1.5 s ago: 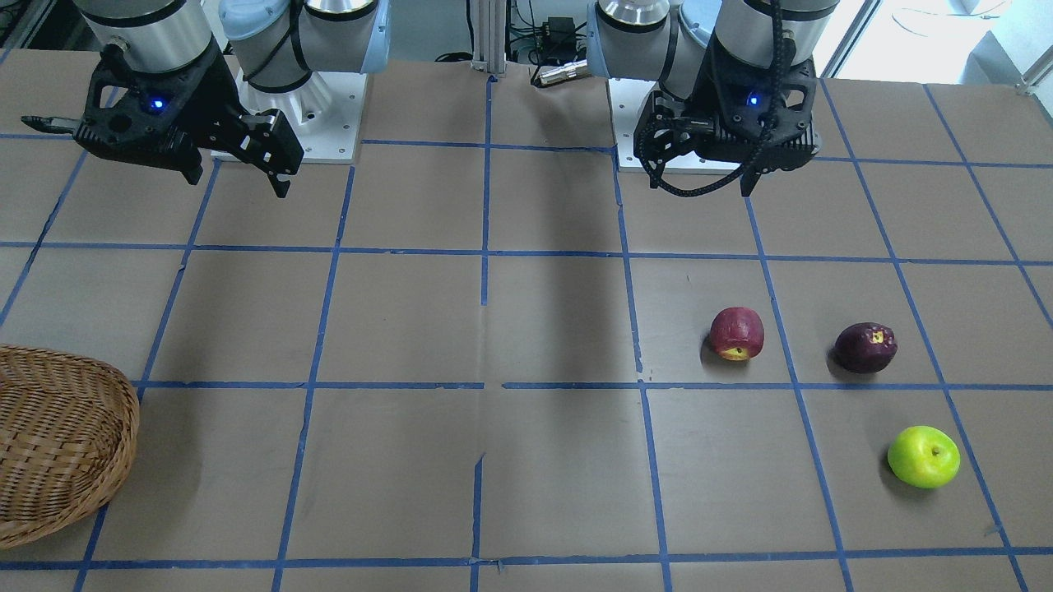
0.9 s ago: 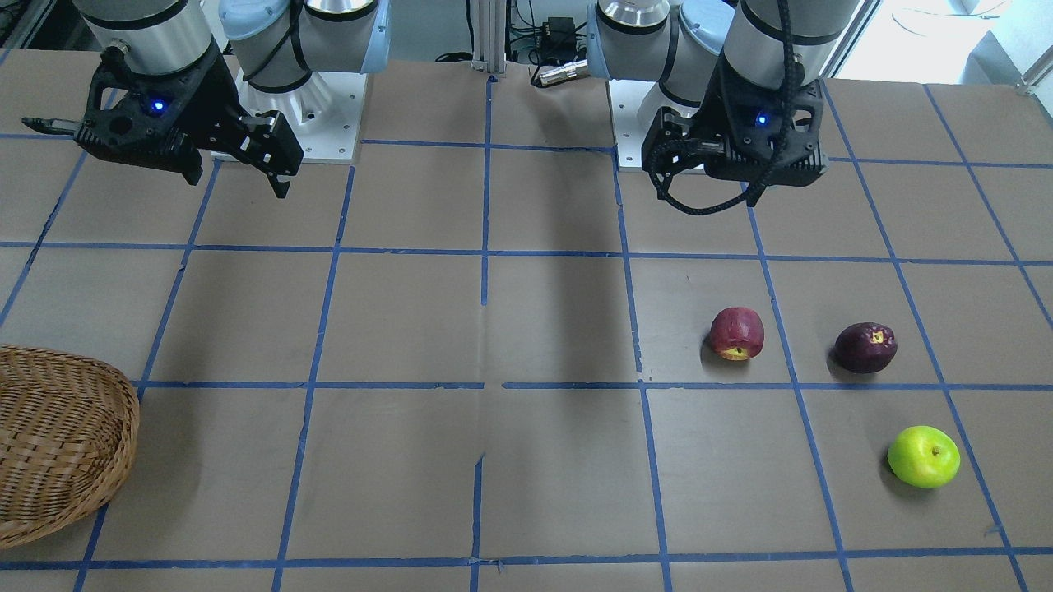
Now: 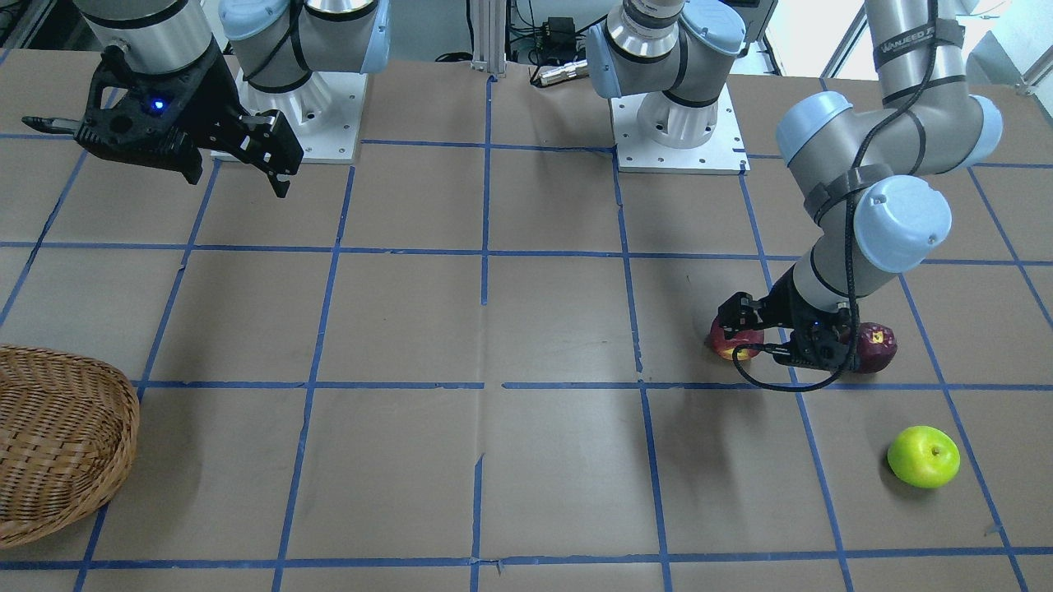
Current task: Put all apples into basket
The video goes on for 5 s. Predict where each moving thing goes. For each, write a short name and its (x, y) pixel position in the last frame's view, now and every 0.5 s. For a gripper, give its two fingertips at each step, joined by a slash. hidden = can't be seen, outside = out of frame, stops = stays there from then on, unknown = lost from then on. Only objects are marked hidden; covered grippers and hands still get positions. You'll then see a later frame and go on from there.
red apple: (735, 334) (735, 334) (735, 334) (714, 336) (645, 344) (575, 350) (504, 354) (469, 354) (463, 353) stops
robot's left gripper: (788, 340)/(728, 333) (766, 350)/(710, 342) (760, 340)/(706, 333) (758, 337)/(709, 331) (723, 347)/(673, 342) (565, 342)/(516, 341) (505, 340)/(455, 341) (504, 344)/(444, 344) (613, 328)/(548, 326) (806, 313)/(737, 311) (903, 333)/(839, 325)
robot's right gripper: (283, 193)/(203, 181) (284, 193)/(204, 181) (284, 191)/(204, 179) (284, 191)/(204, 179) (284, 191)/(204, 179) (284, 191)/(204, 178) (284, 191)/(204, 178) (288, 198)/(209, 186) (298, 251)/(222, 240) (366, 314)/(294, 304) (463, 337)/(398, 333)

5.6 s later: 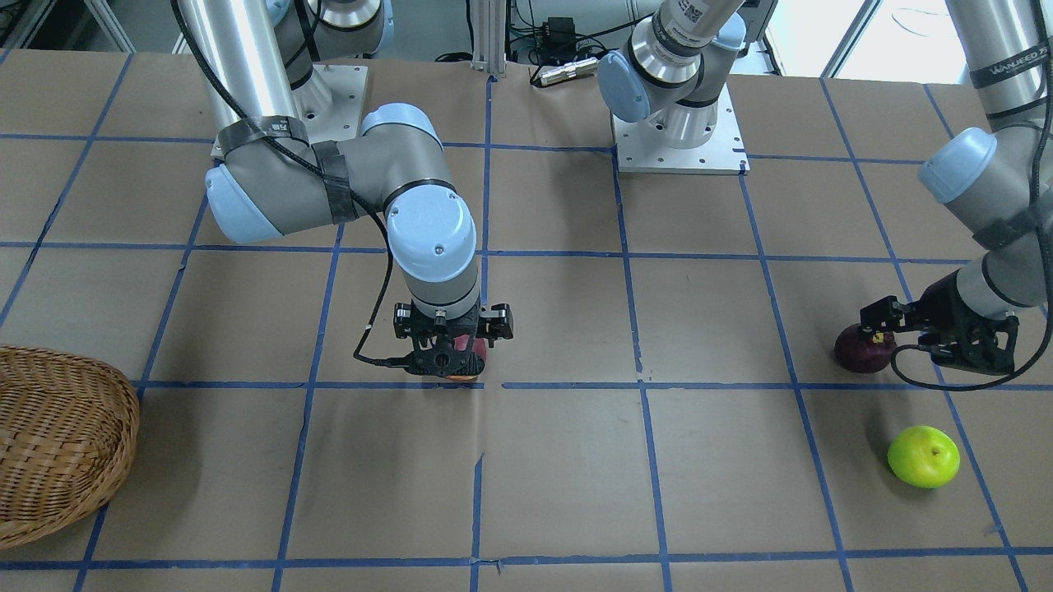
red apple: (459, 352) (457, 351) (456, 350) (447, 349) (276, 361) (105, 374) hidden hidden hidden hidden hidden
dark purple apple: (864, 347) (870, 349) (877, 350) (884, 352) hidden hidden hidden hidden (476, 360) stops
robot's left gripper: (915, 345)/(859, 335) (894, 356)/(842, 346) (884, 353)/(835, 343) (902, 357)/(851, 347) (765, 359)/(709, 350) (572, 348)/(517, 347) (505, 352)/(452, 352) (509, 356)/(449, 356) (643, 344)/(578, 348) (863, 387)/(798, 380) (933, 419)/(871, 409)
robot's right gripper: (488, 340)/(427, 339) (487, 345)/(429, 344) (483, 349)/(435, 348) (472, 343)/(420, 341) (353, 358)/(294, 348) (156, 379)/(92, 370) outside outside outside outside (187, 393)/(109, 381)

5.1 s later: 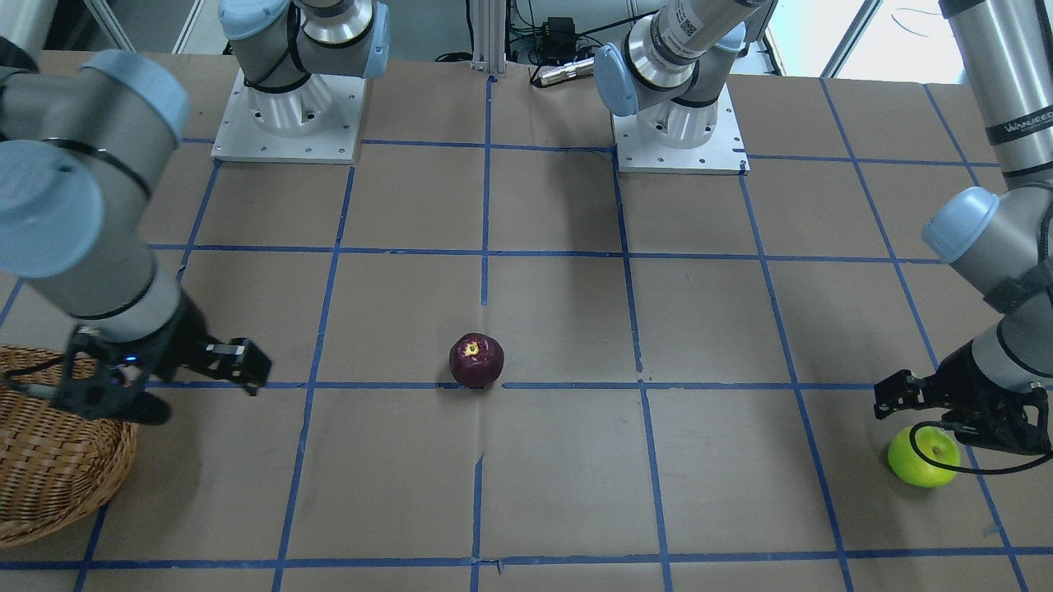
dark purple apple: (476, 360) (476, 360) (476, 360) (476, 360) (476, 360) (457, 361) (437, 361) (361, 370) (156, 396) (30, 401) hidden
green apple: (923, 457) (923, 457) (923, 457) (924, 457) (926, 457) (847, 423) (765, 387) (666, 364) (540, 374) (478, 384) (472, 390)
robot's left gripper: (939, 424)/(876, 414) (960, 450)/(896, 439) (961, 461)/(898, 449) (952, 463)/(892, 448) (947, 463)/(892, 450) (926, 444)/(866, 429) (826, 392)/(765, 382) (695, 359)/(634, 357) (564, 368)/(505, 370) (504, 382)/(448, 384) (501, 390)/(441, 392)
robot's right gripper: (248, 387)/(172, 375) (426, 358)/(358, 348) (481, 353)/(418, 343) (498, 358)/(439, 348) (508, 355)/(450, 347) (505, 360)/(451, 353) (502, 364)/(452, 358) (399, 369)/(342, 357) (187, 394)/(122, 386) (55, 400)/outside (3, 419)/outside

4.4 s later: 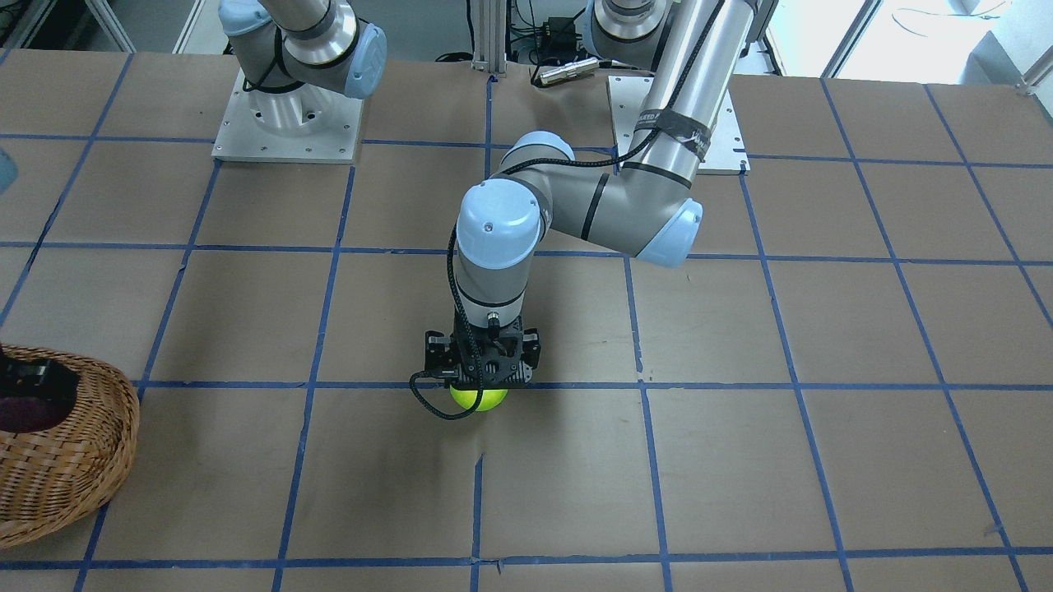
dark purple apple: (30, 401) hidden hidden hidden (3, 428) stops
robot's left gripper: (506, 380)/(450, 382) (501, 389)/(441, 391) (501, 384)/(434, 384) (619, 327)/(543, 323) (728, 218)/(646, 211) (756, 172)/(671, 163) (798, 210)/(714, 209) (797, 226)/(711, 226) (787, 214)/(702, 213) (769, 214)/(687, 212) (768, 216)/(687, 214)
robot's right gripper: (69, 399)/outside (7, 415)/outside outside outside (152, 414)/(69, 405) (337, 412)/(270, 392) (451, 402)/(390, 382) (489, 389)/(430, 373) (496, 389)/(438, 374) (498, 391)/(441, 377) (498, 395)/(446, 382)

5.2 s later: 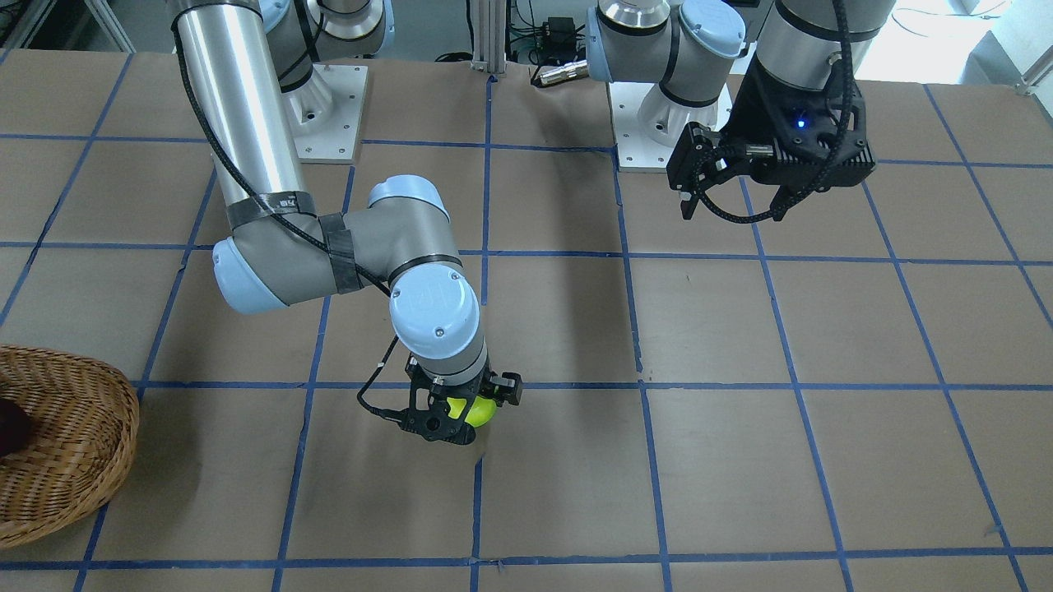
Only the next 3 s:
green apple: (471, 398) (346, 410) (234, 423) (143, 436) (52, 448) (39, 462) (53, 470)
robot's right gripper: (496, 397)/(444, 384) (421, 404)/(361, 385) (236, 426)/(172, 407) (97, 427)/(27, 416) (66, 441)/outside (61, 432)/outside (59, 360)/outside

